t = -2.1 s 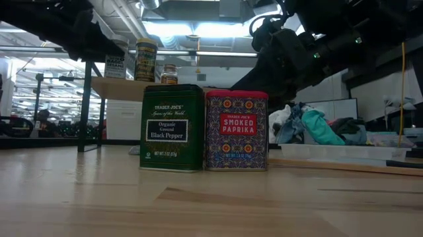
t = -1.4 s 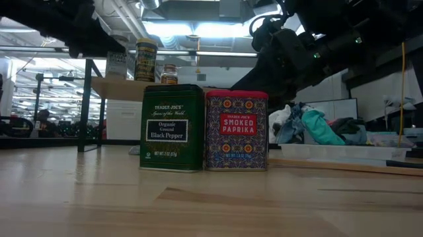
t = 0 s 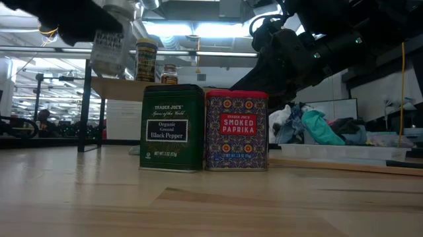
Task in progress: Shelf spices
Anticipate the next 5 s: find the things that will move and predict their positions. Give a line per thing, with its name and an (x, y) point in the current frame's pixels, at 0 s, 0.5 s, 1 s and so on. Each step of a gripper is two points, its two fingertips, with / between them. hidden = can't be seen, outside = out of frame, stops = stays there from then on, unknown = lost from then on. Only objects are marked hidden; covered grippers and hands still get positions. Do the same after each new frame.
bagel sesame seasoning jar: (112, 37) (121, 85) (127, 115) (134, 120) stops
robot's left gripper: (122, 38)/(121, 29) (130, 81)/(133, 76) (134, 109)/(140, 107) (137, 109)/(147, 107) (136, 89)/(149, 84) (134, 9)/outside outside outside outside/(124, 3) (105, 45)/(114, 36) (119, 55)/(131, 51)
robot's right gripper: (224, 99)/(227, 109) (224, 99)/(227, 109) (224, 99)/(227, 109) (224, 99)/(227, 109) (224, 99)/(227, 109) (224, 99)/(227, 109) (222, 96)/(225, 107) outside/(202, 24) (200, 19)/(204, 36) (200, 25)/(206, 40) (199, 14)/(202, 31)

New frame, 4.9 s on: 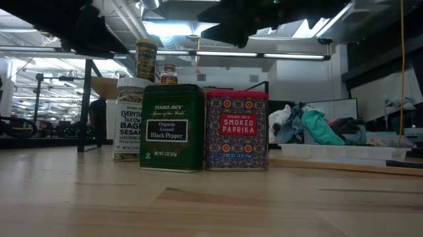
yellow-lidded chili onion canister: (145, 62) (145, 62) (145, 62) (144, 61) (135, 40) (108, 20) (93, 5) (76, 12) (78, 48) (95, 79) (112, 111)
robot's left gripper: (115, 55)/(127, 52) (136, 61)/(149, 57) (148, 74)/(161, 73) (151, 69)/(156, 68) (145, 44)/(148, 41) (122, 26)/(122, 18) (116, 7)/outside (109, 18)/outside (114, 70)/(109, 52) (141, 112)/(143, 106) (140, 122)/(142, 115)
robot's right gripper: (200, 17)/(203, 33) (199, 11)/(201, 28) (200, 11)/(201, 29) (200, 11)/(201, 29) (200, 10)/(201, 29) (225, 7)/(224, 16) (239, 32)/(239, 33) (239, 32)/(239, 32) (239, 29)/(239, 29) (240, 26)/(240, 26) (240, 24)/(240, 25)

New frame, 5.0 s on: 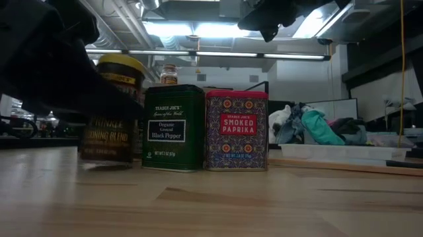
robot's left gripper: (140, 122)/(142, 115) (147, 109)/(149, 92) (157, 29)/outside outside (139, 1)/outside outside outside outside (142, 29)/(162, 38) (144, 24)/(157, 22) (134, 59)/(143, 55)
robot's right gripper: (240, 24)/(240, 25) (241, 24)/(240, 25) (240, 25)/(240, 25) (228, 30)/(228, 37) (196, 39)/(201, 45) (185, 51)/(192, 58) (170, 59)/(177, 65) (171, 65)/(179, 69) (171, 68)/(179, 73) (175, 78)/(182, 82) (173, 69)/(178, 73)

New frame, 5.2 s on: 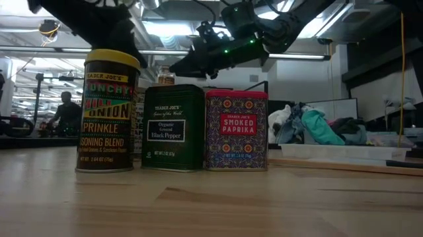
small glass saffron jar: (166, 77) (166, 77) (166, 77) (166, 77) (166, 77) (163, 71) (147, 43) (121, 21) (77, 29) (32, 37) (17, 82)
robot's left gripper: (137, 68)/(146, 66) (154, 79)/(163, 77) (167, 82)/(175, 80) (177, 93)/(185, 91) (176, 89)/(181, 88) (174, 82)/(179, 82) (153, 62)/(158, 59) (141, 29)/(141, 17) (108, 14)/outside (68, 50)/(57, 27) (59, 111)/(51, 92)
robot's right gripper: (172, 66)/(178, 71) (173, 65)/(180, 68) (173, 70)/(179, 73) (172, 71)/(177, 75) (171, 69)/(176, 74) (169, 62)/(175, 67) (179, 23)/(183, 32) (188, 35)/(191, 44) (190, 43)/(193, 51) (190, 39)/(192, 49) (190, 37)/(191, 48)

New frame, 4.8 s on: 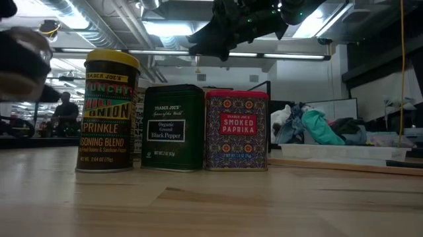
small glass saffron jar: (19, 65) (20, 106) (24, 131) (21, 134) (17, 136) stops
robot's left gripper: (61, 94)/(52, 74) (54, 136)/(46, 121) (72, 160)/(68, 153) (76, 154)/(67, 144) (96, 91)/(89, 72) outside outside (132, 40)/(130, 33) (132, 60)/(126, 52) (129, 65)/(122, 56) (129, 65)/(122, 56)
robot's right gripper: (190, 38)/(191, 48) (190, 37)/(191, 47) (190, 36)/(191, 47) (190, 35)/(191, 46) (190, 34)/(191, 45) outside/(208, 7) outside/(222, 8) outside outside (315, 5)/(299, 20) (339, 38)/(322, 52)

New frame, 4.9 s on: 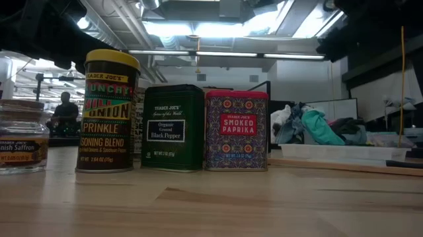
robot's left gripper: (129, 65)/(122, 56) (130, 62)/(122, 53) (130, 62)/(122, 53) (130, 62)/(122, 54) (130, 62)/(122, 54) (130, 62)/(122, 53) (130, 63)/(122, 54) (130, 63)/(122, 55) (130, 63)/(122, 55) (129, 66)/(121, 60) (128, 54)/(128, 50)
robot's right gripper: (336, 36)/(319, 50) (346, 56)/(330, 69) (342, 63)/(326, 76) (335, 64)/(322, 79) (328, 51)/(318, 68) (321, 52)/(311, 69) (316, 58)/(305, 73) (303, 58)/(289, 73) (278, 96)/(267, 106) (272, 93)/(260, 106) (272, 94)/(260, 106)

